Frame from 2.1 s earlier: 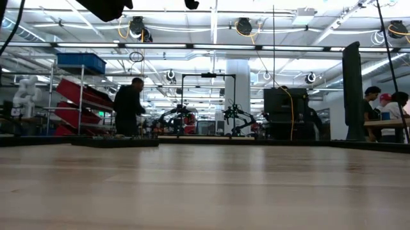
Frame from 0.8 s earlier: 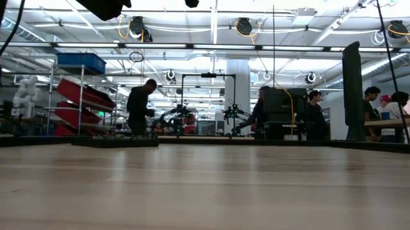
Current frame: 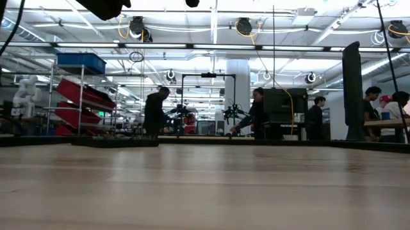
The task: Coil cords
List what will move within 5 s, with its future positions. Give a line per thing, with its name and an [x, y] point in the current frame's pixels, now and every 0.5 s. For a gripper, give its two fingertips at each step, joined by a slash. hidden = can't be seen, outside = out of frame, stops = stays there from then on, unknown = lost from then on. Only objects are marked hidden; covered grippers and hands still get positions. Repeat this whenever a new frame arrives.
yellow cord: hidden hidden hidden hidden hidden [334, 51] [320, 46] [296, 37] [287, 34] [294, 29] [295, 28]
robot's right gripper: outside outside outside outside [301, 24]/[301, 24] [302, 22]/[299, 24] outside outside outside outside [311, 4]/[318, 12]

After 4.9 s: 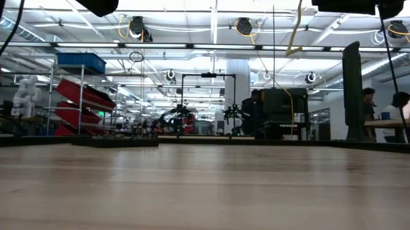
yellow cord: [296, 28] [292, 30] [289, 29] [291, 29] [293, 29] [291, 36] [288, 43] [283, 41] [268, 42] [243, 56] [234, 57]
robot's right gripper: [313, 3]/[318, 9] [305, 6]/[314, 17] [281, 5]/[290, 10] [287, 4]/[296, 10] [293, 25]/[302, 30] [289, 29]/[296, 32] [285, 29]/[285, 29] [282, 25]/[282, 25] [259, 32]/[259, 32] [239, 62]/[239, 62] [222, 48]/[222, 48]

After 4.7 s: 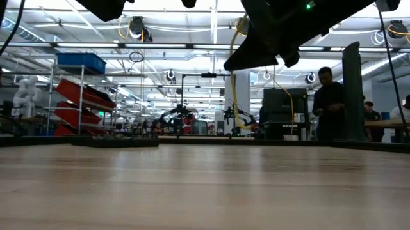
yellow cord: [233, 64] [235, 53] [240, 43] [251, 41] [257, 40] hidden hidden hidden [310, 41] [226, 72] [276, 70]
robot's right gripper: [227, 68]/[227, 68] [223, 40]/[223, 40] [227, 17]/[227, 17] [241, 23]/[241, 23] [242, 14]/[242, 14] outside outside outside [332, 29]/[330, 31] outside outside

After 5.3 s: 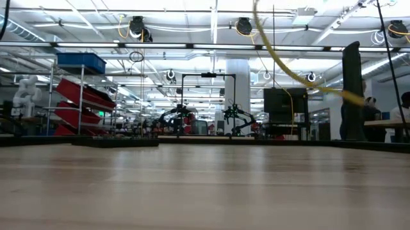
yellow cord: [283, 65] hidden [204, 94] [209, 90] [197, 88] [171, 71] [146, 55] [141, 53] [137, 51] [135, 47] [167, 37]

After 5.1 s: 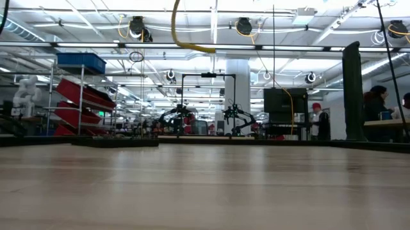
yellow cord: [175, 34] [291, 47] [317, 46] [343, 45] [348, 42] [361, 45] [383, 41] [390, 38] [382, 41] [374, 44] [380, 43]

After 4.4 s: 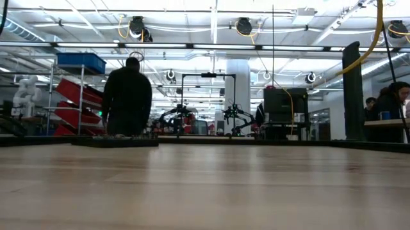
yellow cord: [373, 45] [379, 43] [384, 42] [353, 39] [325, 40] [285, 42] [269, 34] [287, 23] [304, 13] [322, 11] [322, 14]

